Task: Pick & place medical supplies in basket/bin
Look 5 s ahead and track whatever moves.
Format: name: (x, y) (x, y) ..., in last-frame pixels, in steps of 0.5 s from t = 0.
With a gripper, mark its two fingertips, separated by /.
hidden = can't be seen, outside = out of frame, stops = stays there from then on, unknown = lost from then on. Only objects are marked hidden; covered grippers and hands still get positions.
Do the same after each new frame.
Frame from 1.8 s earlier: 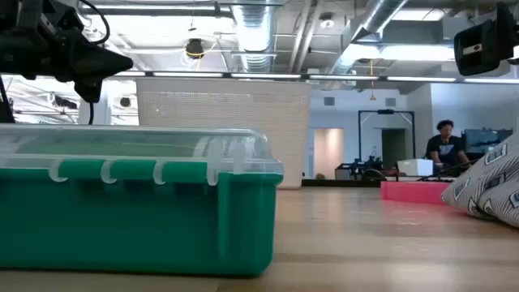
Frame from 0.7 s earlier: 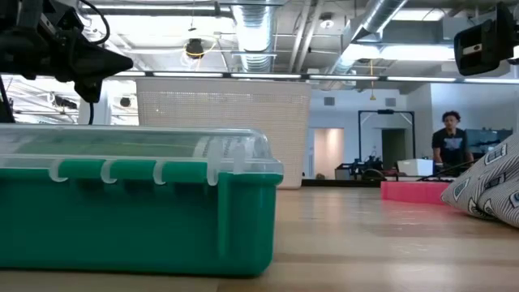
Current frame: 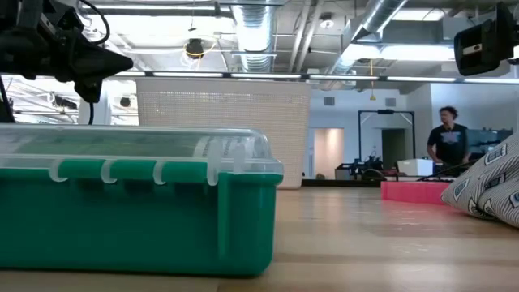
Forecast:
robot's left gripper: (133, 65)/(133, 65) (133, 64)/(133, 64) (135, 66)/(135, 66) (138, 58)/(138, 56) (136, 25)/(136, 17) (163, 5)/outside (179, 29)/(176, 19) (201, 37)/(193, 28) (201, 109)/(190, 102) (192, 127)/(182, 122) (186, 156)/(176, 153)
robot's right gripper: outside/(507, 4) outside/(507, 4) outside/(507, 4) outside/(507, 4) outside/(507, 4) outside/(507, 4) outside outside outside outside outside

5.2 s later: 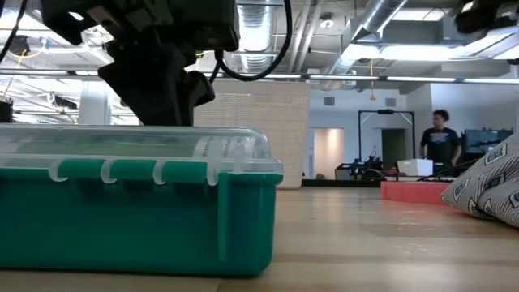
green plastic case with clear lid: (134, 200) (134, 200) (108, 200) (189, 133) (263, 23) hidden hidden hidden hidden hidden hidden
robot's left gripper: (188, 156)/(179, 152) (183, 162)/(173, 159) (174, 189)/(162, 187) (228, 128)/(228, 128) outside (237, 76)/(237, 76) (244, 144)/(244, 144) (241, 149)/(242, 151) (241, 114)/(244, 117) (303, 19)/(307, 15) (361, 58)/(362, 58)
robot's right gripper: outside outside outside outside outside outside outside outside outside outside outside/(408, 3)

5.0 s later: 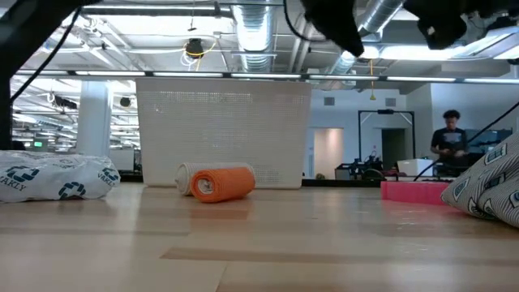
pink plastic box: (425, 193) (425, 193) (425, 193) (425, 193) (425, 193) (419, 193) (392, 194) (386, 195) (369, 193) (364, 192) (359, 191)
robot's left gripper: (361, 58)/(362, 58) (399, 153)/(397, 163) (423, 162)/(421, 174) (387, 172)/(384, 182) (436, 156)/(434, 168) (409, 189)/(407, 201) (367, 187)/(358, 194) (390, 182)/(387, 194) (371, 182)/(366, 196) (366, 180)/(361, 195) (363, 176)/(361, 189)
robot's right gripper: outside/(408, 3) outside/(432, 11) outside/(416, 16) (444, 4)/(424, 33) outside/(431, 20) stops

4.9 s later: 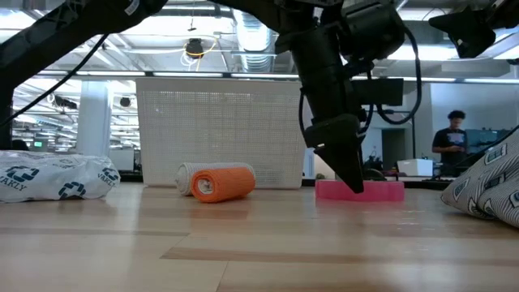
pink plastic box: (359, 191) (356, 190) (353, 190) (351, 190) (347, 189) (344, 176) (344, 124) hidden hidden hidden hidden
robot's left gripper: (362, 179)/(360, 192) (359, 177)/(357, 189) (353, 181)/(351, 191) (350, 176)/(348, 189) (346, 183)/(345, 194) (350, 194)/(347, 204) (342, 79)/(338, 87) (269, 20)/(275, 25) (253, 128)/(262, 131) (251, 153)/(259, 160) (246, 101)/(253, 108)

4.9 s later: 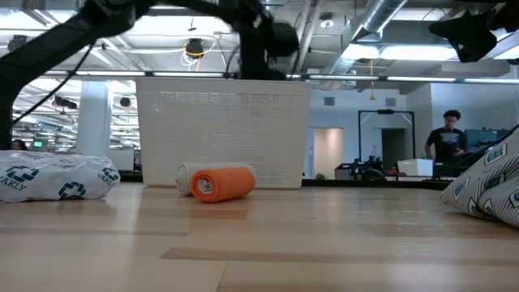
white wrapped gauze roll: hidden hidden hidden hidden hidden hidden hidden hidden (517, 223) (495, 214) (405, 167)
robot's left gripper: (248, 117)/(254, 125) (228, 37)/(235, 38) outside outside outside outside outside outside outside outside outside
robot's right gripper: outside/(431, 27) outside/(429, 11) outside outside outside outside/(245, 46) outside/(511, 91) outside outside (509, 211)/(511, 214) outside

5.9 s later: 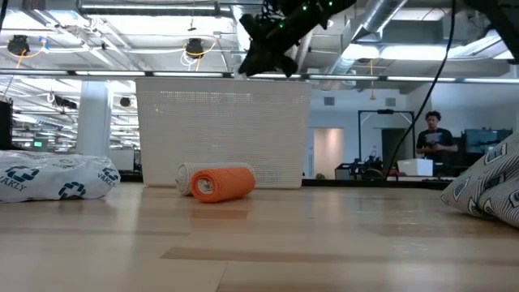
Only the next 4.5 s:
orange bandage roll: (222, 185) (222, 185) (222, 185) (222, 185) (222, 185) (222, 185) (222, 185) (240, 155) (252, 107) (234, 33)
robot's left gripper: outside outside outside outside (115, 8)/outside (185, 128)/(206, 120) (210, 163)/(235, 155) (225, 213)/(249, 215) (248, 114)/(251, 116) (222, 54)/(225, 56)
robot's right gripper: (238, 73)/(241, 76) (237, 100)/(244, 106) (243, 96)/(255, 103) (253, 1)/(260, 19) outside outside outside/(297, 15) outside/(296, 18) outside/(302, 23) outside/(344, 6)

